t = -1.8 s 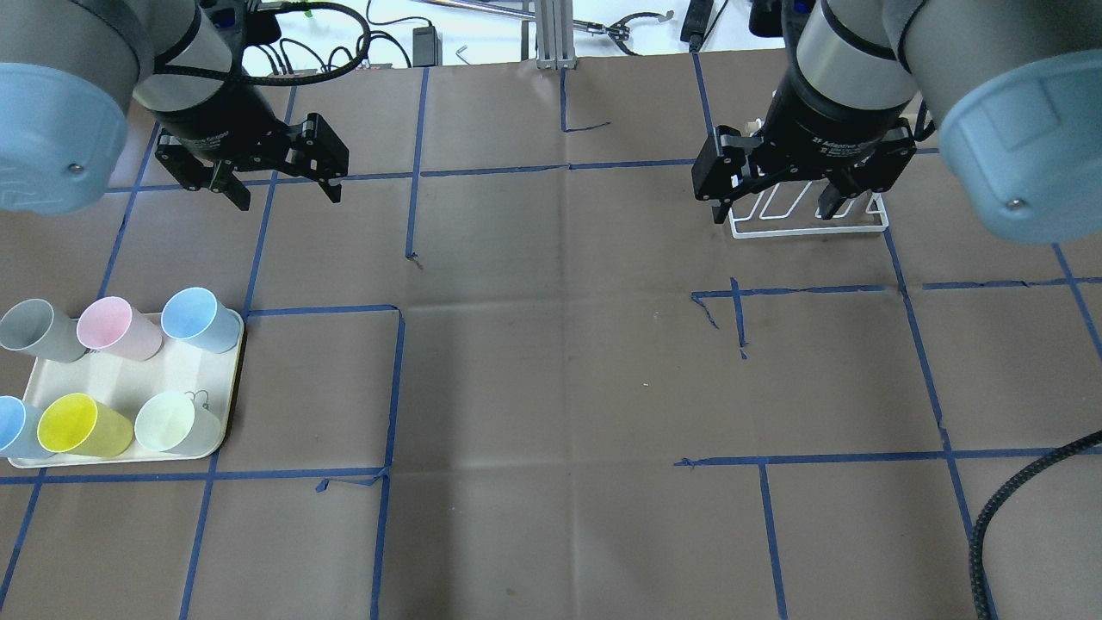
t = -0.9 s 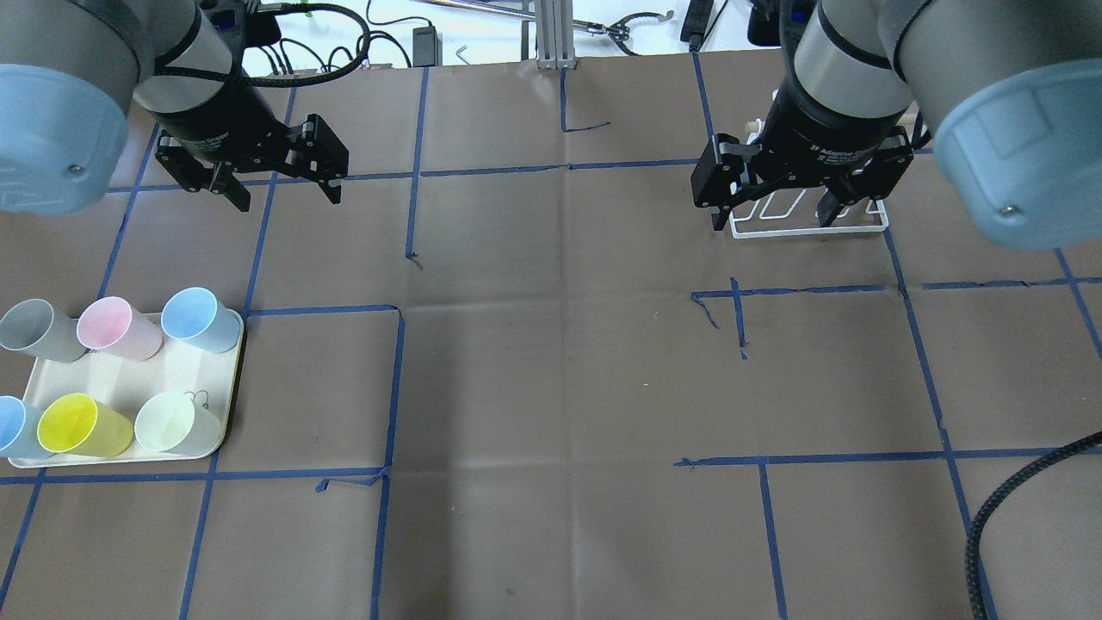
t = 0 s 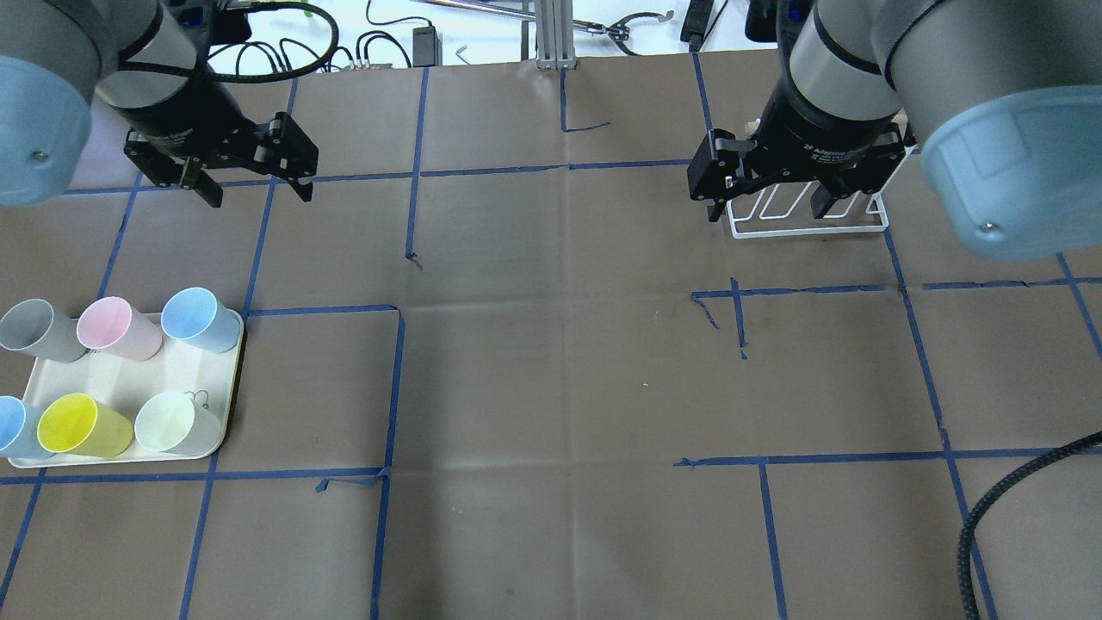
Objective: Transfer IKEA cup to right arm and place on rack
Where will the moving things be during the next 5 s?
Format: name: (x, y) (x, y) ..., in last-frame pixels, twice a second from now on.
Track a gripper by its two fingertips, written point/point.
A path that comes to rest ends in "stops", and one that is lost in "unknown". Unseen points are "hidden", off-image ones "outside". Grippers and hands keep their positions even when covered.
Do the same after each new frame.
light blue cup: (201, 320) (201, 320) (201, 320) (201, 320) (201, 320) (201, 320) (201, 320) (188, 314) (151, 267) (157, 195) (223, 106)
robot's left gripper: (224, 200)/(306, 194) (123, 207)/(201, 207) (106, 223)/(179, 225) (113, 259)/(180, 257) (154, 287)/(216, 285) (182, 313)/(241, 310) (187, 318)/(239, 316) (207, 314)/(210, 314) (181, 276)/(182, 276) (147, 181)/(149, 181) (245, 93)/(246, 93)
robot's right gripper: (714, 214)/(809, 212) (712, 216)/(805, 214) (710, 215)/(803, 213) (706, 203)/(798, 203) (684, 157)/(772, 164) (650, 123)/(732, 142) (626, 89)/(701, 124) (608, 73)/(673, 120) (594, 99)/(643, 156) (604, 128)/(632, 192) (612, 128)/(627, 197)

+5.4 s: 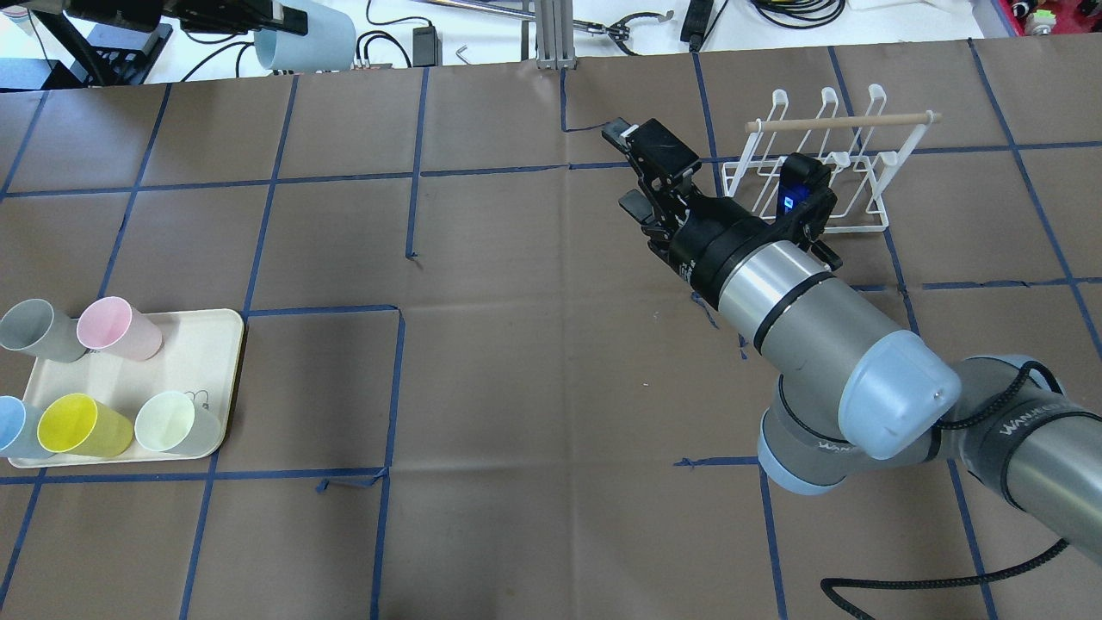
light blue cup: (306, 38) (366, 47) (437, 105) (477, 136) (496, 149) (515, 162) (522, 167) stops
robot's left gripper: (305, 26)/(306, 25) (365, 51)/(366, 51) (445, 118)/(446, 119) (494, 176)/(496, 177) (524, 193)/(525, 194) stops
robot's right gripper: (611, 127)/(625, 192) (615, 123)/(622, 191) (620, 129)/(625, 197) (602, 138)/(604, 207) (573, 139)/(575, 211) (559, 134)/(563, 206) (544, 116)/(550, 190) (539, 112)/(546, 186) (532, 120)/(540, 192) (530, 120)/(537, 191) (527, 127)/(533, 179)

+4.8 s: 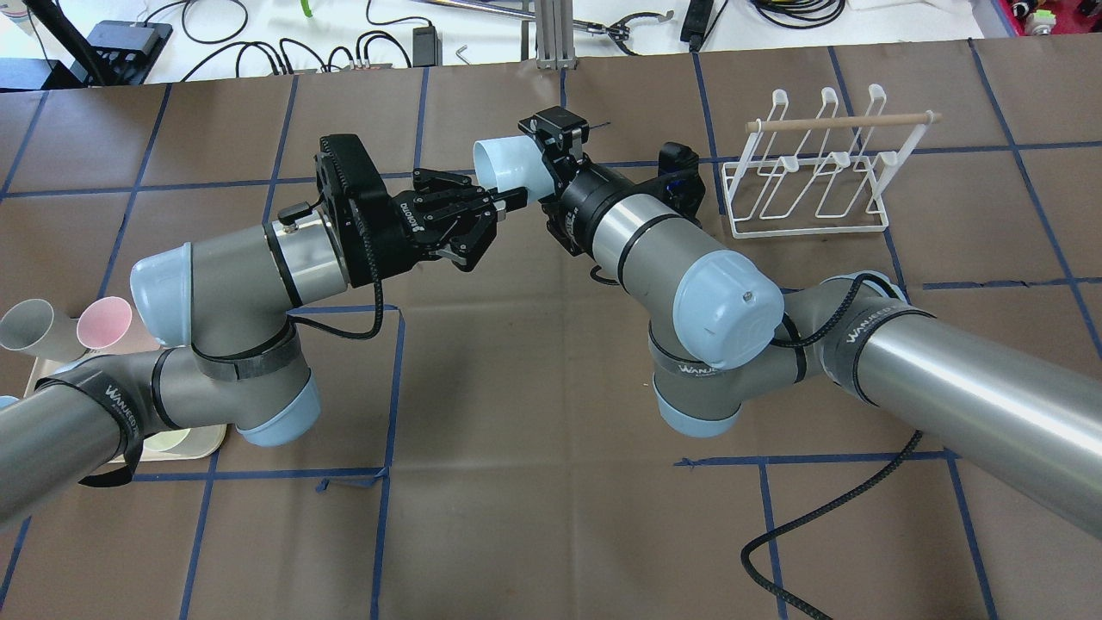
light blue cup: (522, 167) (522, 169) (522, 171) (541, 157) (596, 113) (652, 70) (697, 51) (736, 48) (774, 45) (782, 58) (781, 77)
robot's left gripper: (525, 192)/(526, 193) (519, 183)/(528, 195) (502, 170)/(525, 197) (399, 136)/(438, 172) (328, 113)/(367, 143) (276, 55)/(328, 59) (277, 25)/(345, 16) (265, 132)/(343, 117) (219, 194)/(305, 183) (130, 277)/(216, 266) (64, 356)/(146, 348)
robot's right gripper: (528, 123)/(536, 186) (526, 130)/(532, 177) (525, 130)/(530, 175) (528, 125)/(533, 171) (568, 83)/(569, 130) (658, 26)/(658, 74) outside/(741, 22) outside/(791, 2) outside (776, 11)/(820, 11) (773, 31)/(815, 30)

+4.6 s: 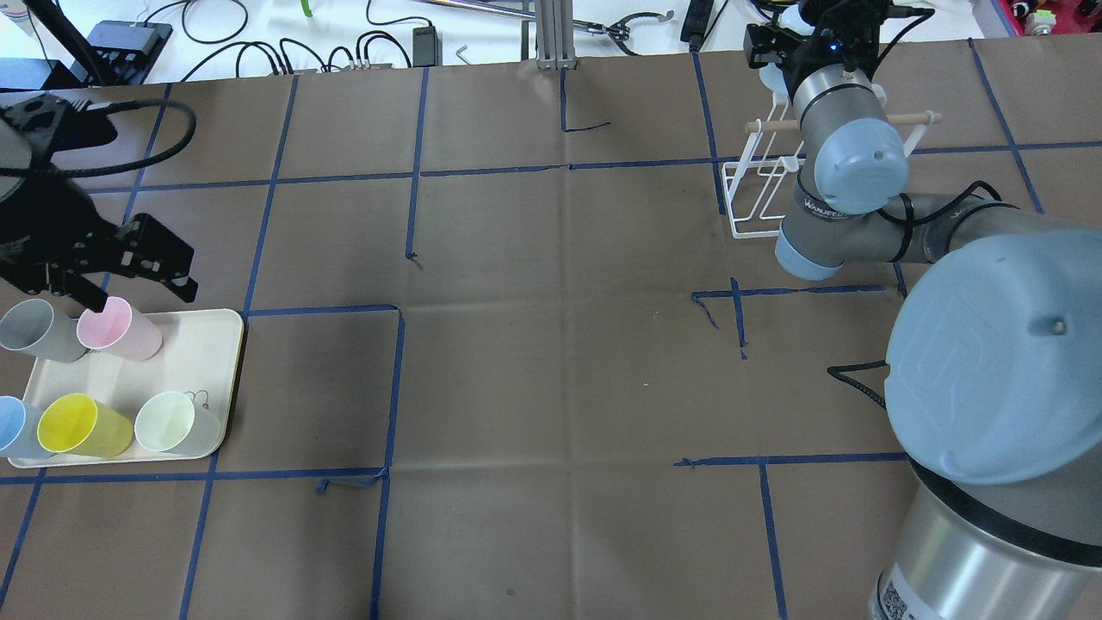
light blue cup: (783, 62) (781, 82) (778, 99) (775, 107) (770, 118) stops
pale whitish cup: (177, 424) (177, 424) (177, 424) (177, 424) (177, 424) (167, 414) (149, 394) (179, 296) (226, 168) (277, 44) (376, 49)
robot's left gripper: (109, 303)/(193, 293) (63, 365)/(144, 358) (112, 385)/(185, 380) (153, 409)/(220, 403) (163, 416)/(224, 411) (182, 423)/(197, 422) (176, 407)/(178, 407) (130, 309)/(131, 309) (152, 149)/(154, 150) (278, 38)/(279, 38) (384, 46)/(385, 46)
robot's right gripper: (775, 16)/(819, 16) (773, 35)/(815, 34) (775, 55)/(817, 55) (772, 57)/(819, 57) (762, 56)/(828, 56) (761, 37)/(829, 37) outside outside/(782, 8) (673, 0)/(719, 52) (655, 5)/(673, 76) (653, 29)/(649, 108)

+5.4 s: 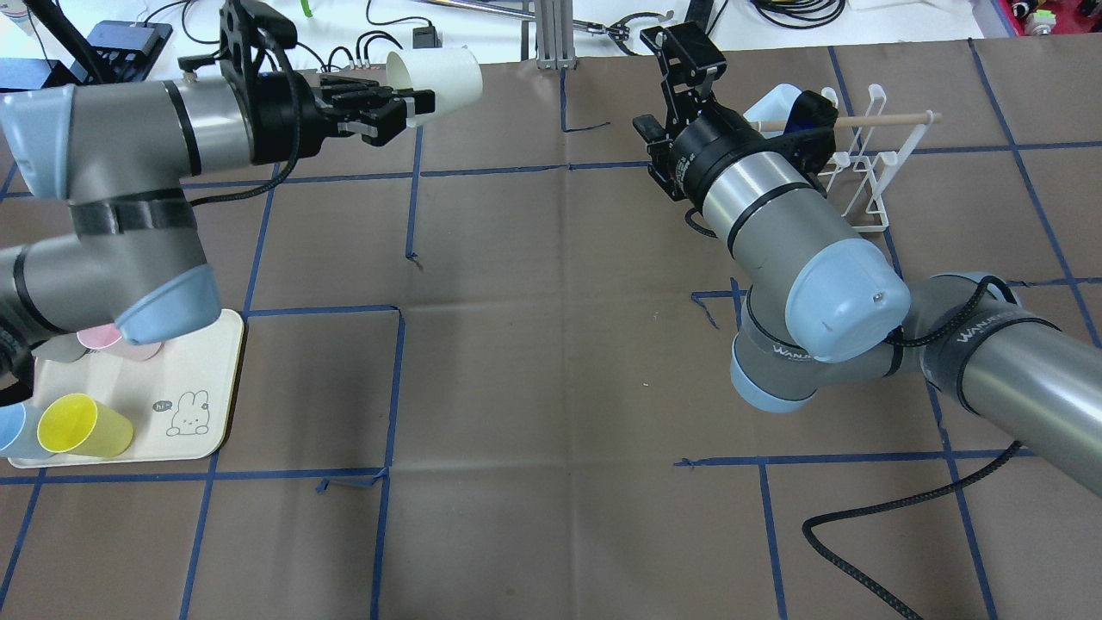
pale whitish cup: (434, 79) (463, 117) (481, 117) (499, 117) stops
robot's left gripper: (432, 98)/(433, 98) (459, 141)/(460, 142) (477, 136)/(478, 137) (497, 143)/(498, 144) (498, 144)/(499, 145) (498, 144)/(499, 145) (498, 144)/(499, 145) (498, 144)/(499, 145) (497, 143)/(499, 144) (497, 141)/(500, 144) (487, 133)/(506, 147)
robot's right gripper: (649, 35)/(640, 115) (622, 49)/(613, 130) (592, 71)/(586, 152) (566, 71)/(565, 153) (542, 86)/(544, 167) (522, 88)/(528, 168) (506, 76)/(514, 157) (499, 73)/(514, 151) (499, 74)/(513, 149) (499, 80)/(509, 136) (498, 79)/(509, 135)

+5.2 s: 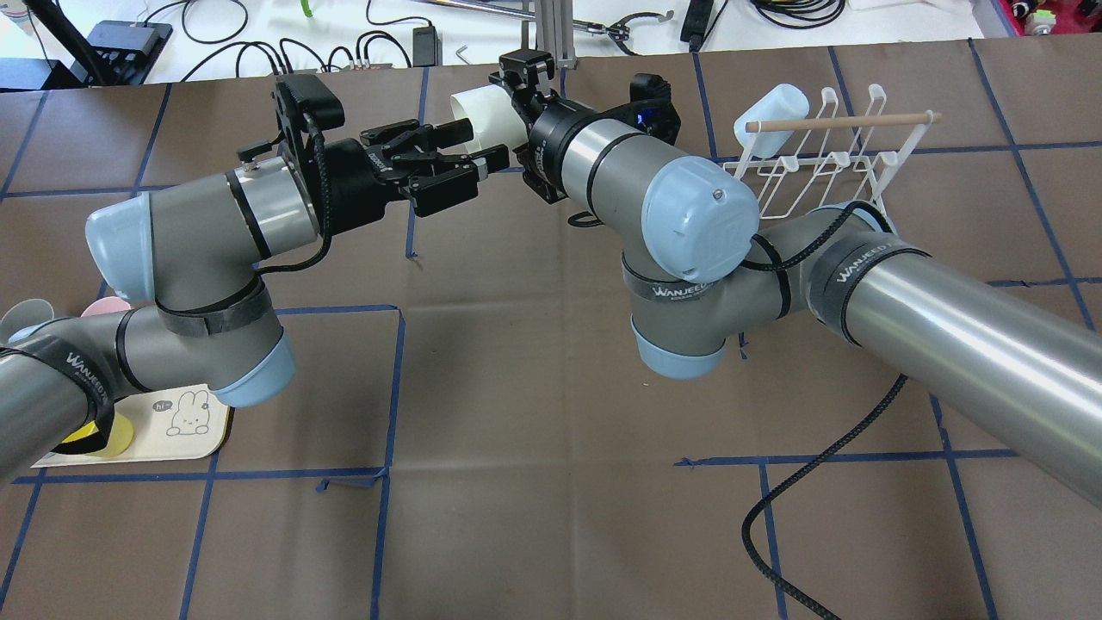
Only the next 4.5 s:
pale whitish cup: (499, 115) (512, 111) (604, 74) (695, 37) (783, 24) (871, 34) (895, 40) (892, 50) (885, 63) (878, 77)
robot's left gripper: (479, 129)/(507, 150) (429, 118)/(470, 141) (378, 103)/(420, 116) (321, 79)/(374, 66) (271, 79)/(342, 54) (224, 164)/(309, 143) (226, 210)/(311, 194) (227, 208)/(315, 197) (238, 201)/(325, 192) (239, 208)/(326, 201)
robot's right gripper: (498, 79)/(509, 135) (505, 75)/(514, 131) (582, 29)/(588, 85) outside/(719, 31) outside/(822, 2) outside (883, 3)/(934, 2) (879, 18)/(928, 15) (872, 28)/(921, 26) (863, 49)/(910, 47)

